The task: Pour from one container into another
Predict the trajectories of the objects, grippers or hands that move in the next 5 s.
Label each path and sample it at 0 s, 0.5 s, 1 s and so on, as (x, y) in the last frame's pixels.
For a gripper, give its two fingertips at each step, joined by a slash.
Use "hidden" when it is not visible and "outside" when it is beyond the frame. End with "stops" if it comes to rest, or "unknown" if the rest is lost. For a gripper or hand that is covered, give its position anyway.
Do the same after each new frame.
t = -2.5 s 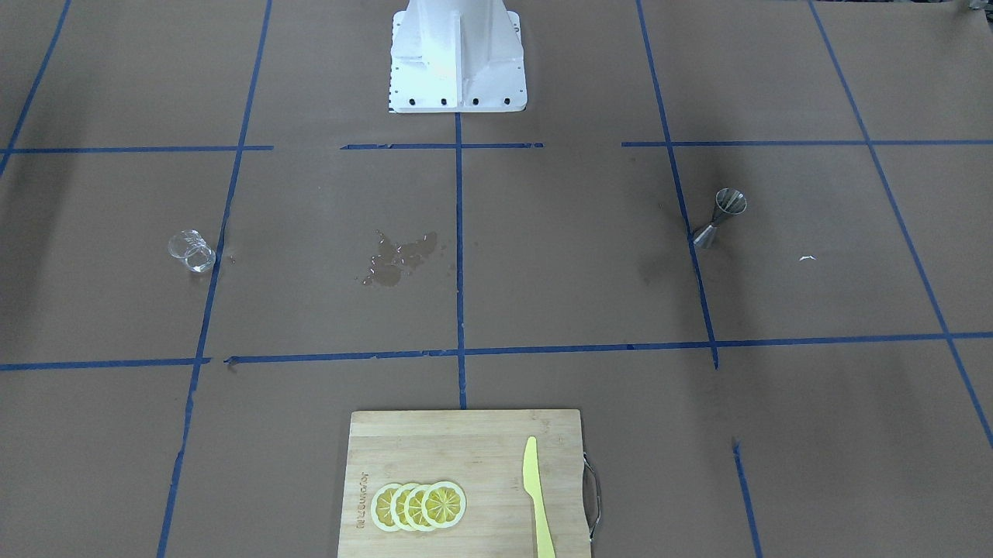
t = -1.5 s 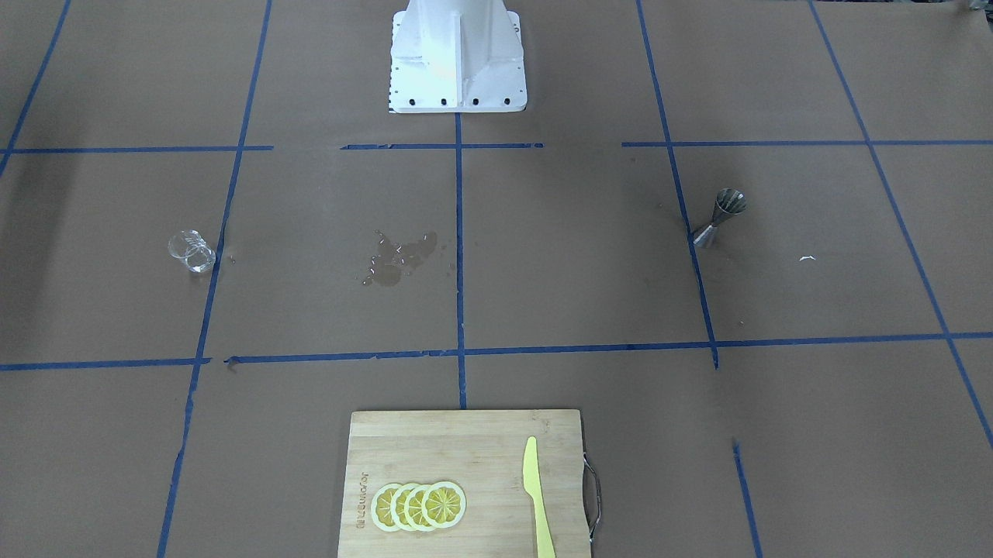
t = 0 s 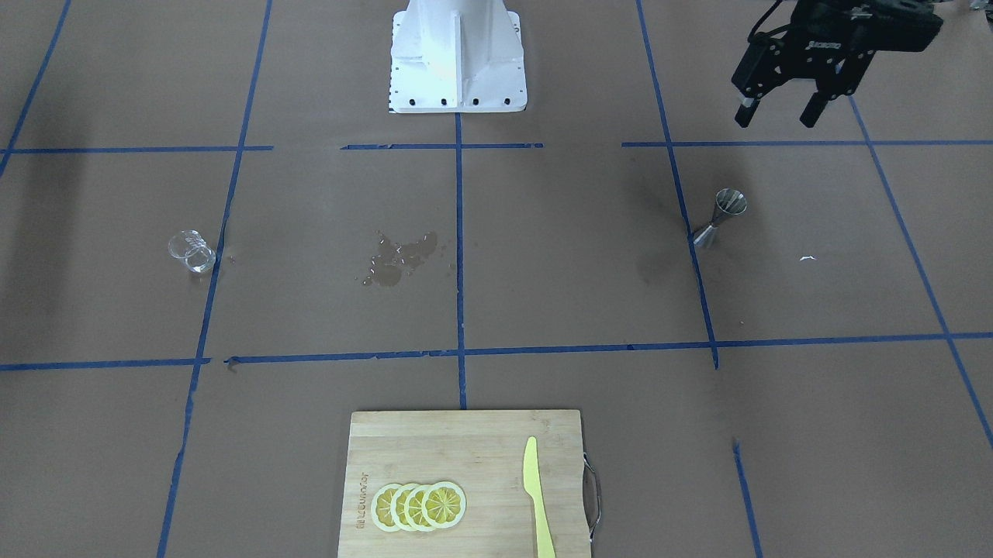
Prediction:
robot's left gripper: (798, 126)/(738, 126) (704, 125)/(660, 134) (699, 120)/(655, 134) (711, 133)/(672, 149) (714, 140)/(675, 155) (722, 151)/(683, 165) (724, 165)/(684, 178) (725, 180)/(686, 195) (731, 197)/(696, 212) (737, 212)/(703, 228) (733, 222)/(700, 238)
robot's right gripper: outside outside outside outside outside (61, 164)/(4, 165) (121, 169)/(63, 168) (149, 165)/(93, 164) (154, 157)/(99, 156) stops

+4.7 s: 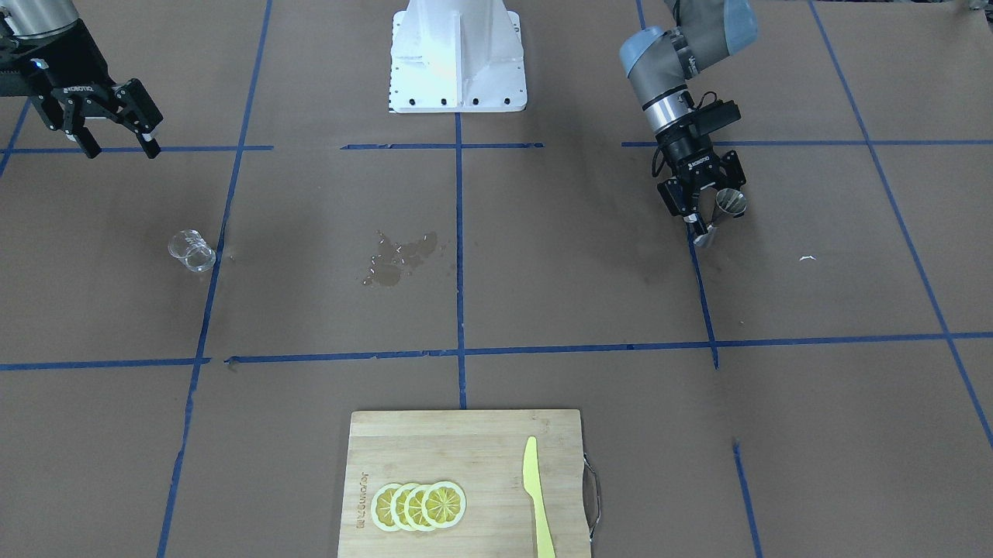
steel double-cone jigger: (720, 217) (720, 217) (720, 217) (720, 217) (724, 215) (728, 211) (724, 207) (673, 200) (621, 194) (596, 197) (598, 202)
robot's left gripper: (737, 217)/(704, 233) (728, 226)/(696, 241) (727, 229)/(698, 243) (731, 231)/(705, 244) (732, 236)/(720, 242) (743, 235)/(734, 240) (730, 234)/(720, 239) (672, 231)/(659, 235) (621, 220)/(607, 222) (596, 234)/(582, 234) (598, 240)/(584, 238)
robot's right gripper: (155, 156)/(100, 154) (155, 156)/(100, 154) (155, 156)/(100, 154) (155, 156)/(100, 154) (155, 156)/(100, 154) (155, 155)/(100, 154) (159, 155)/(104, 154) (166, 160)/(111, 159) (178, 172)/(120, 170) (192, 187)/(132, 185) (214, 205)/(156, 202)

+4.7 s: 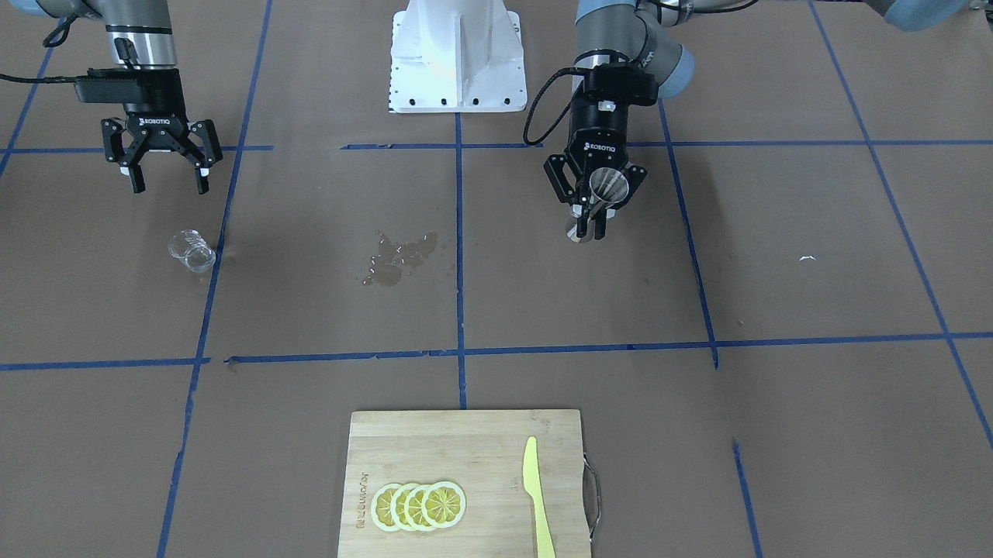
steel double-cone jigger: (597, 201) (599, 202) (600, 203) (604, 203) (608, 203) (611, 203) (611, 203) (613, 202) (581, 193) (539, 184) (489, 173)
clear glass measuring cup: (192, 251) (192, 251) (192, 251) (192, 251) (192, 251) (192, 251) (194, 251) (204, 247) (245, 223) (275, 205) (293, 194)
robot's left gripper: (597, 237)/(583, 236) (599, 240)/(585, 238) (600, 239)/(586, 237) (605, 239)/(591, 237) (608, 239)/(594, 237) (613, 240)/(599, 238) (613, 239)/(599, 237) (613, 238)/(599, 236) (589, 233)/(576, 231) (529, 212)/(516, 207) (471, 194)/(461, 187)
robot's right gripper: (203, 193)/(144, 191) (216, 213)/(158, 209) (228, 231)/(171, 227) (221, 239)/(165, 233) (215, 251)/(158, 244) (224, 260)/(168, 253) (221, 264)/(173, 258) (220, 263)/(191, 261) (251, 242)/(217, 243) (303, 224)/(267, 227) (315, 215)/(278, 217)

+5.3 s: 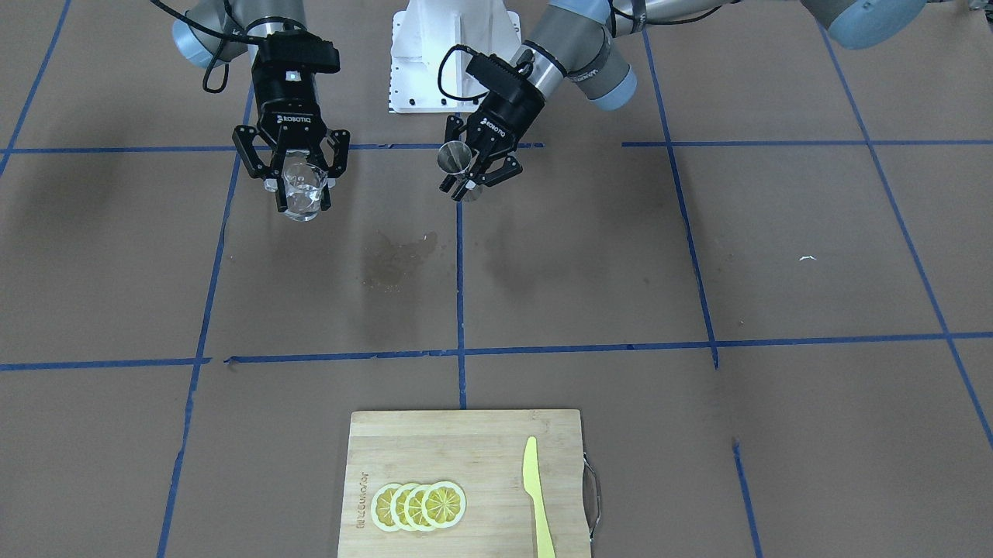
steel double-cone jigger: (461, 167) (450, 173) (440, 179) (429, 185) (419, 189) (415, 190) stops
clear glass measuring cup: (303, 188) (310, 181) (318, 175) (327, 169) (341, 168) (344, 166) (346, 164) (348, 162) (352, 157) stops
robot's left gripper: (453, 198)/(444, 190) (444, 200)/(435, 193) (432, 211)/(423, 203) (424, 211)/(415, 203) (413, 214)/(404, 206) stops
robot's right gripper: (322, 214)/(285, 215) (338, 206)/(301, 206) (341, 199)/(305, 197) (341, 200)/(307, 196) (354, 200)/(322, 196) (359, 199)/(329, 193) (359, 197)/(331, 190) (359, 194)/(332, 186) (362, 190)/(338, 180) (364, 186)/(342, 174) (365, 182)/(344, 169)

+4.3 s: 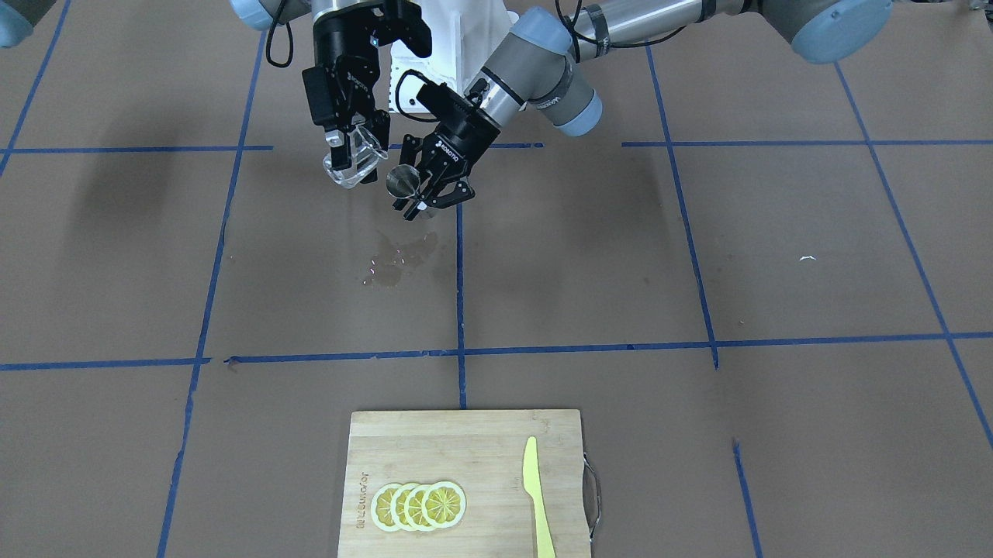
clear glass measuring cup: (354, 155) (354, 152) (355, 150) (355, 147) (355, 146) (355, 145) (354, 142) (357, 137) stops
robot's right gripper: (364, 188)/(341, 178) (364, 184)/(343, 171) (364, 181)/(345, 167) (363, 178)/(346, 162) (361, 178)/(346, 161) (358, 179)/(346, 162) (356, 176)/(345, 156) (359, 172)/(349, 151) (365, 170)/(354, 149) (370, 168)/(355, 146) (374, 167)/(349, 148)

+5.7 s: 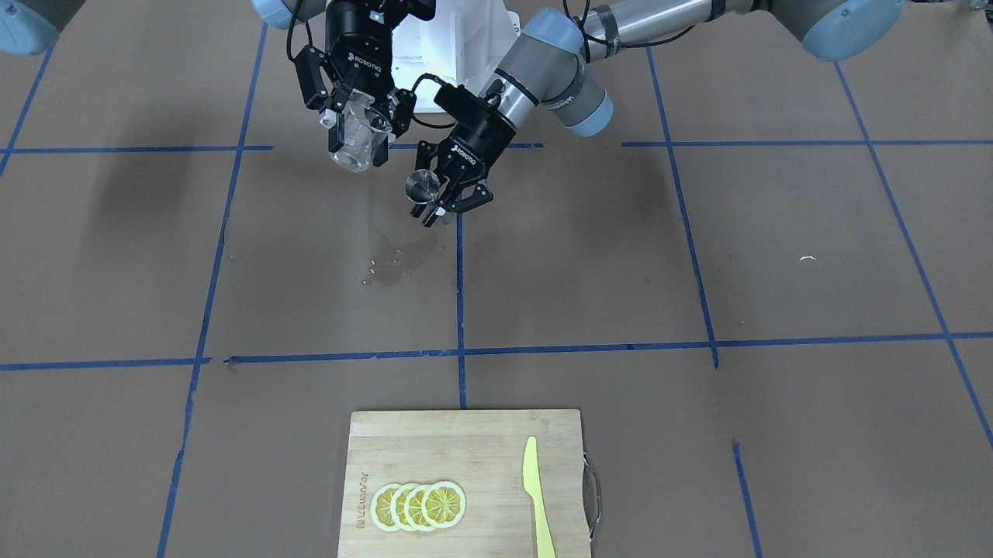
steel double-cone jigger: (428, 195) (473, 212) (519, 229) (578, 245) (659, 254) (716, 250) (759, 247) (782, 243) (778, 240) (760, 239) (748, 237)
clear glass measuring cup: (360, 133) (335, 165) (309, 197) (284, 220) (260, 228) (239, 237) (220, 240) (205, 234) (197, 232) (191, 231) (188, 231)
robot's left gripper: (422, 223)/(413, 215) (456, 239)/(445, 232) (512, 265)/(500, 260) (564, 277)/(551, 275) (659, 280)/(647, 282) (716, 273)/(706, 278) (772, 267)/(764, 274) (795, 264)/(788, 271) (783, 256)/(777, 264) (759, 255)/(752, 262) (765, 247)/(749, 265)
robot's right gripper: (374, 171)/(336, 159) (370, 185)/(328, 183) (339, 224)/(299, 227) (302, 244)/(265, 246) (280, 250)/(243, 250) (258, 262)/(224, 260) (231, 265)/(198, 262) (222, 259)/(191, 254) (206, 253)/(175, 248) stops

